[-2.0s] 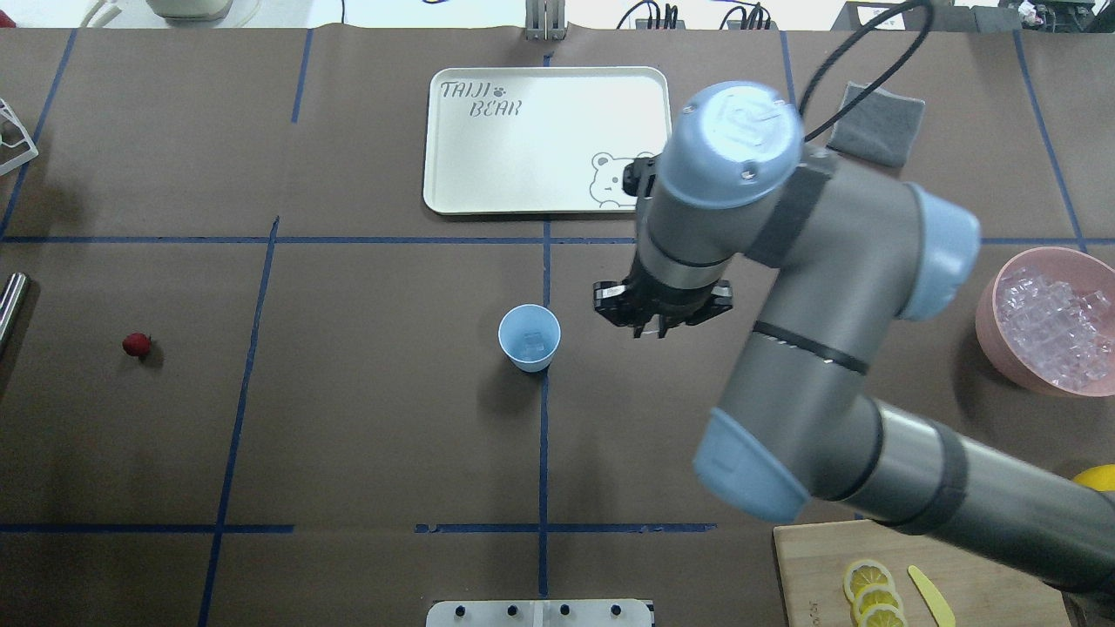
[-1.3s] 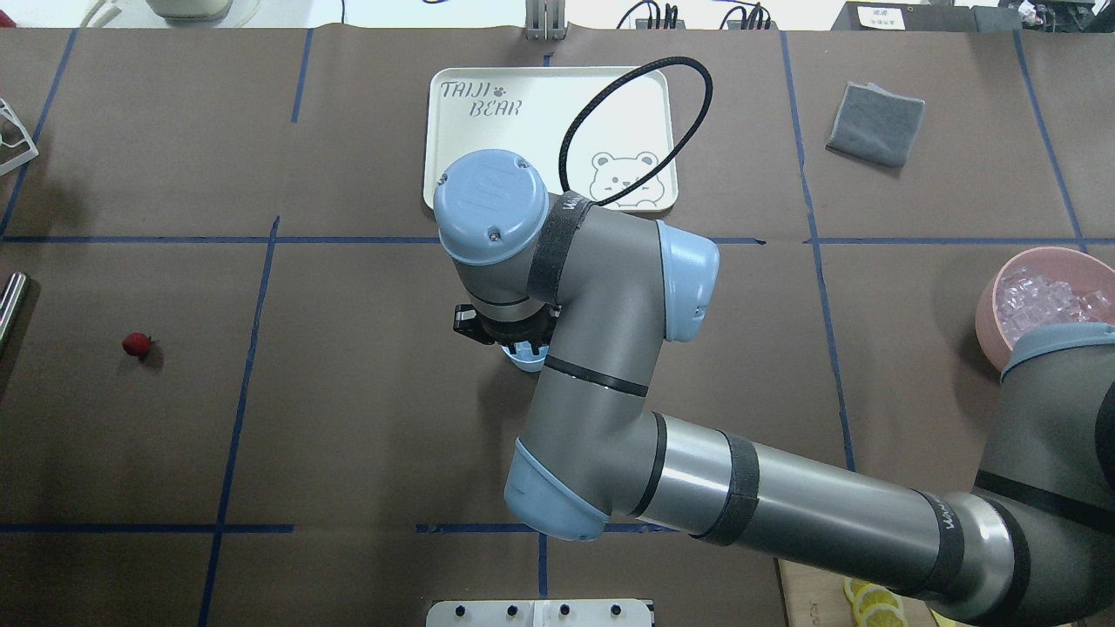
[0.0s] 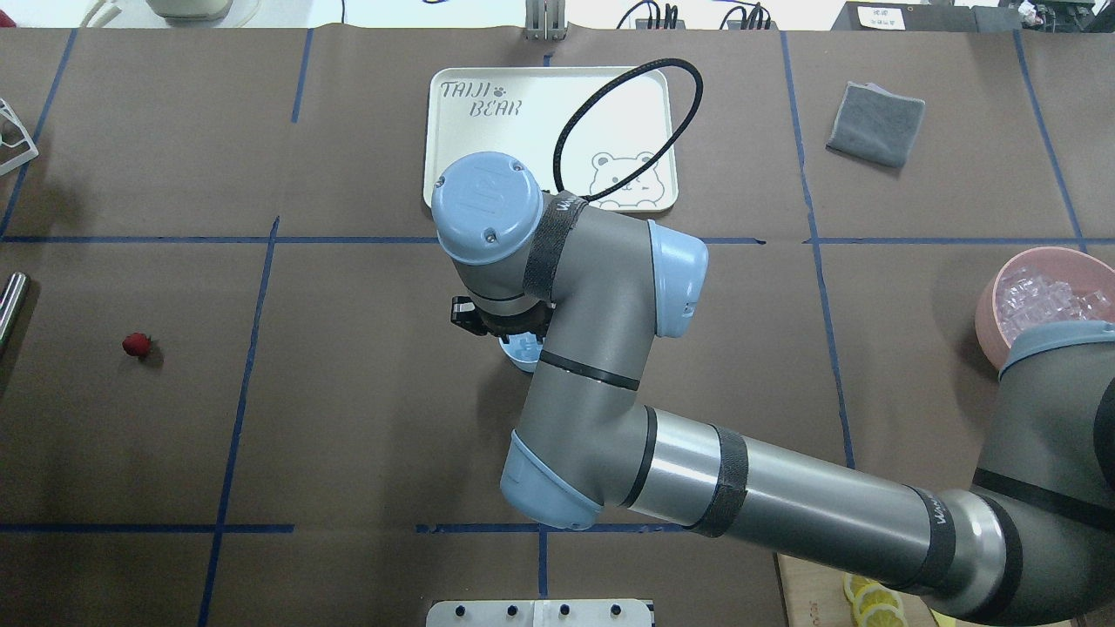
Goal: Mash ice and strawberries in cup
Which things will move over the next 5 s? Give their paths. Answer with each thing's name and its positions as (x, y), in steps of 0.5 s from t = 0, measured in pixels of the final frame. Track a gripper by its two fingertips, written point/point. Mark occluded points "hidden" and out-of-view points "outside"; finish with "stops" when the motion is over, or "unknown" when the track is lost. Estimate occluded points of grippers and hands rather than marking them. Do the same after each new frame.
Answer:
robot's left gripper: outside outside outside outside outside/(50, 263) (71, 319)/(139, 314) (110, 351)/(176, 347) (112, 354)/(174, 350) (111, 354)/(170, 349) stops
robot's right gripper: (512, 335)/(537, 335) (486, 329)/(558, 329) (494, 309)/(567, 312) (559, 254)/(636, 258) (705, 203)/(782, 198) (879, 173)/(954, 157) (937, 171)/(1011, 153) stops

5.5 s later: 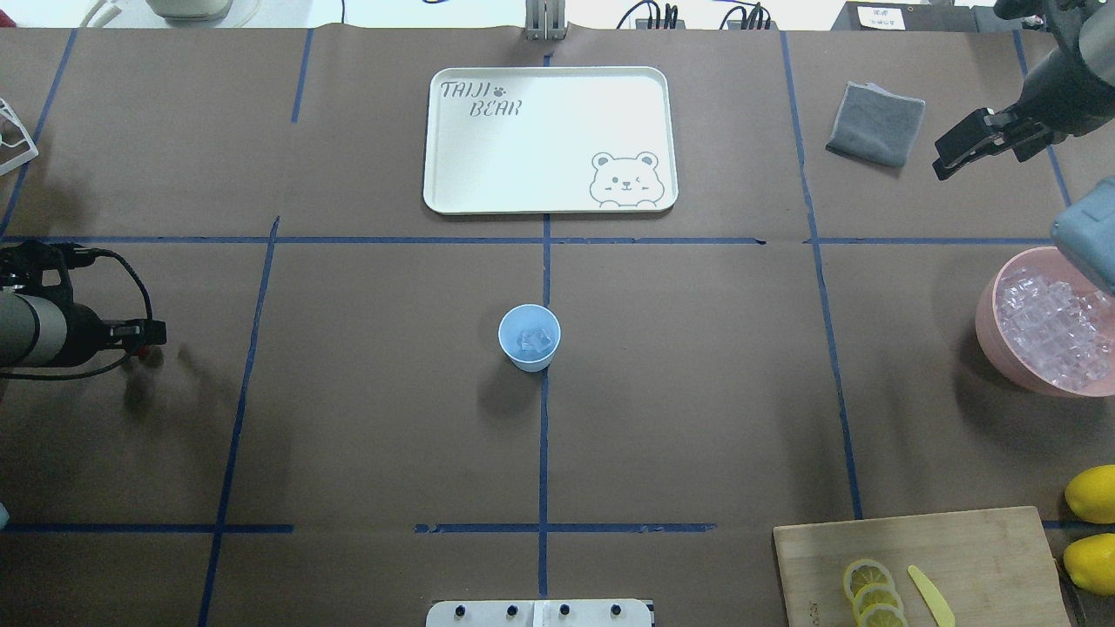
red strawberry: (138, 345) (138, 345) (138, 345) (130, 327) (153, 279) (280, 241) (409, 269) (469, 303) (522, 332) (524, 334) (517, 350)
robot's left gripper: (105, 341)/(162, 336) (108, 340)/(164, 335) (113, 340)/(161, 335) (126, 334)/(148, 332) (133, 277)/(155, 272) (262, 217)/(286, 209) (425, 274)/(448, 264) (490, 300)/(513, 292) (509, 330)/(532, 322) (514, 325)/(537, 318) (506, 327)/(547, 314)
robot's right gripper: (940, 172)/(1014, 155) (941, 174)/(1015, 156) (941, 173)/(1015, 156) (940, 172)/(1014, 155) (963, 168)/(1038, 152) (1051, 160)/outside outside outside stops

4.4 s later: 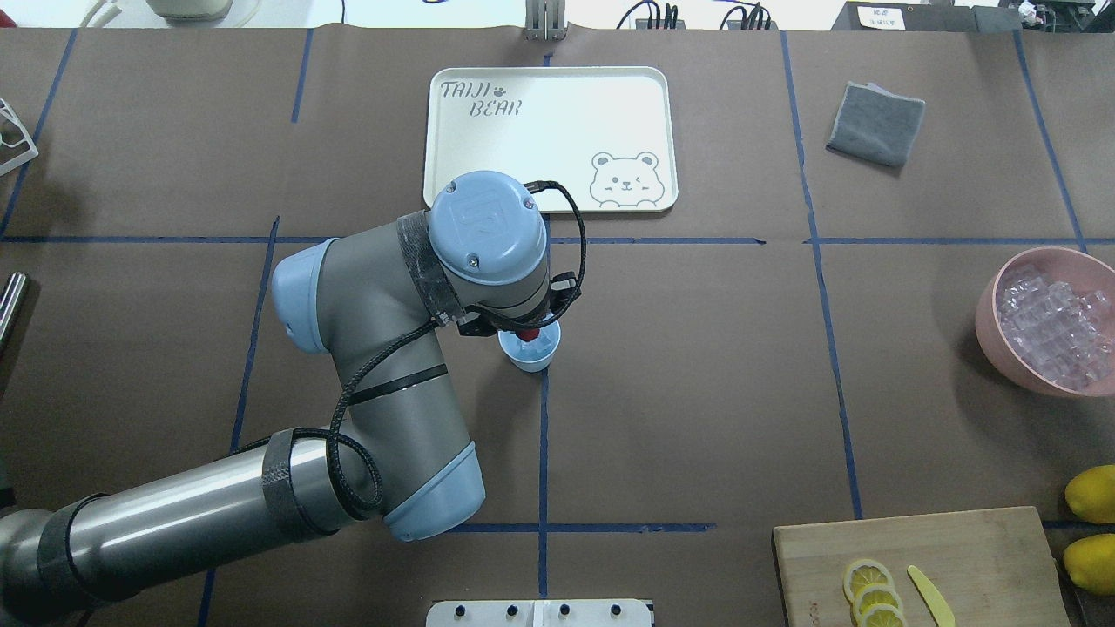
robot's left gripper: (514, 326)/(536, 318) (512, 326)/(542, 317) (488, 323)/(556, 303) (422, 275)/(495, 262) (292, 221)/(369, 217) (159, 190)/(237, 194) (6, 205)/(83, 219) outside/(12, 271) outside/(1, 291) outside/(17, 304) outside/(31, 315)

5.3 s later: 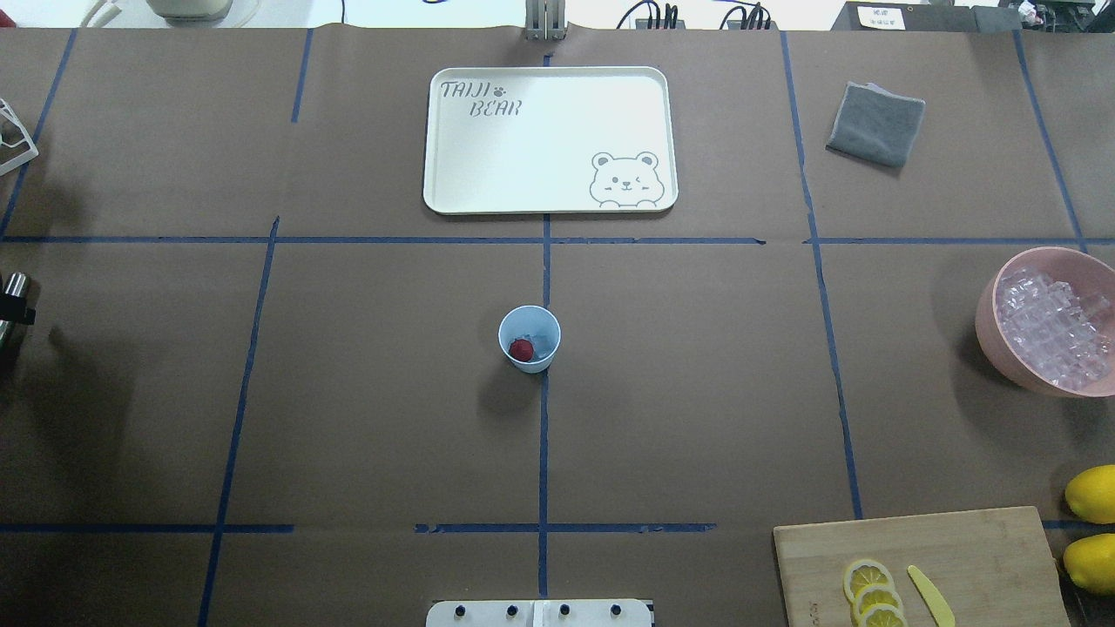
steel muddler with black tip: (3, 324) (3, 323) (3, 322) (3, 321) (65, 259) (133, 191) (217, 156) (327, 178) (429, 201) (473, 234) (511, 263)
robot's left gripper: outside/(31, 318) outside/(34, 321) outside/(31, 323) (3, 320)/(23, 320) (28, 261)/(47, 262) (93, 161)/(112, 166) (231, 103)/(250, 111) (358, 131)/(376, 139) (424, 173)/(441, 182) (480, 228)/(499, 240) (508, 233)/(528, 247)

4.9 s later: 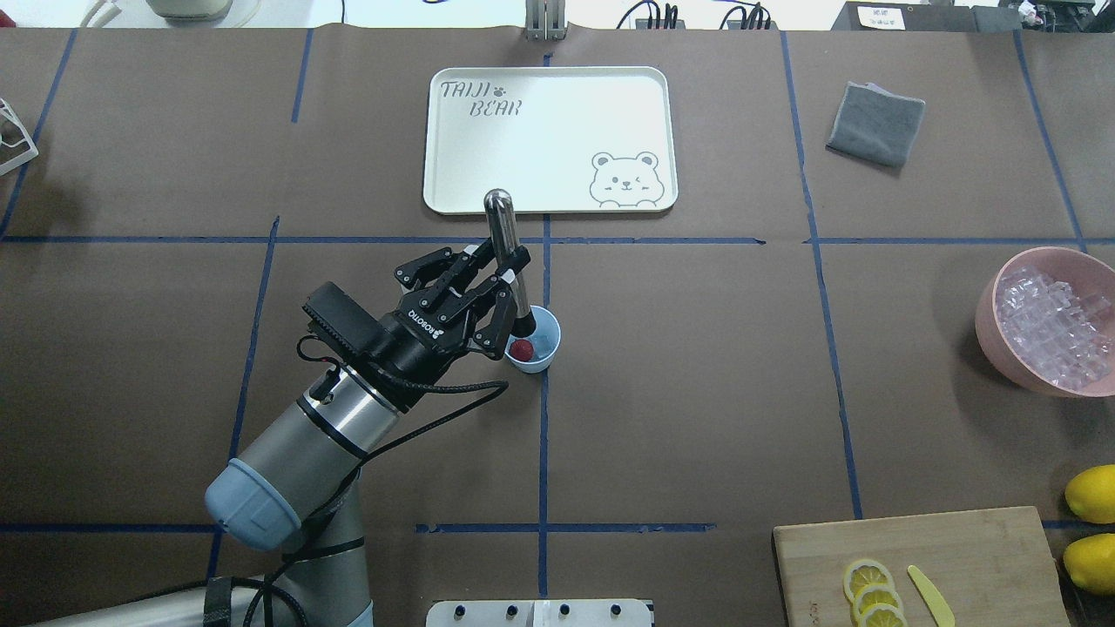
steel muddler with black tip: (510, 263) (517, 263) (520, 265) (524, 274) (526, 281) (523, 287) (524, 287) (528, 259) (502, 191) (422, 131) (312, 148)
robot's left gripper: (508, 236)/(528, 249) (511, 232)/(531, 245) (518, 237)/(538, 250) (523, 242)/(542, 255) (526, 248)/(545, 260) (523, 256)/(541, 268) (524, 257)/(542, 269) (525, 231)/(544, 243) (510, 161)/(530, 174) (419, 103)/(435, 109) (309, 121)/(322, 118)

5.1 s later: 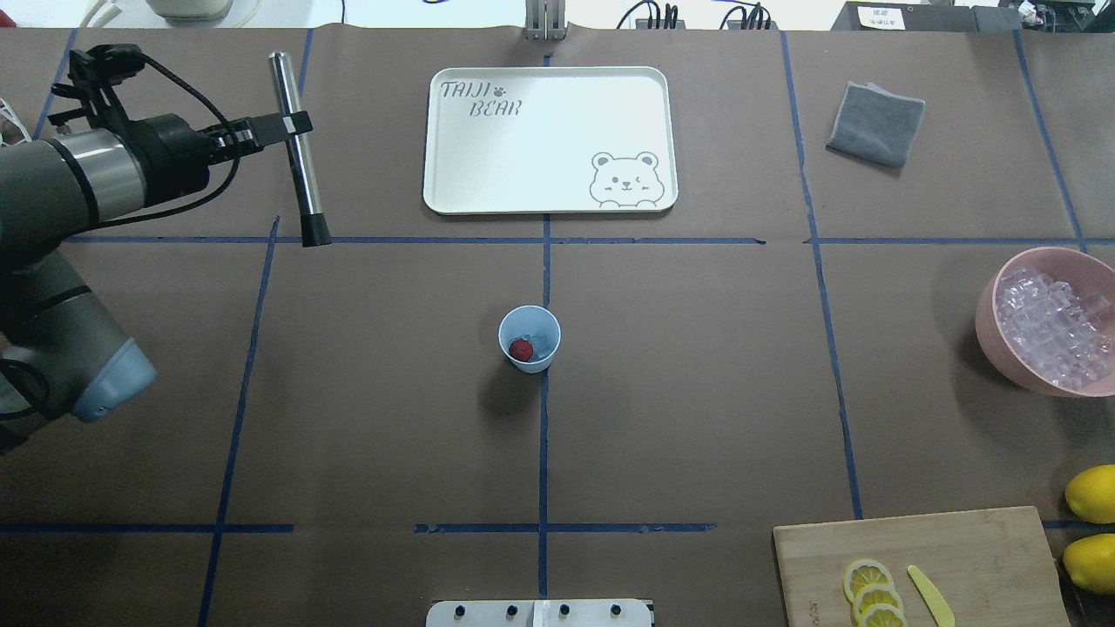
steel muddler with black tip: (298, 150) (129, 175) (44, 255) hidden hidden (0, 310) (0, 321) (0, 332) stops
robot's left gripper: (290, 125)/(303, 121) (129, 149)/(144, 138) (50, 239)/(67, 232) outside/(8, 281) outside outside outside/(4, 329) outside/(20, 324) outside/(12, 315) outside outside

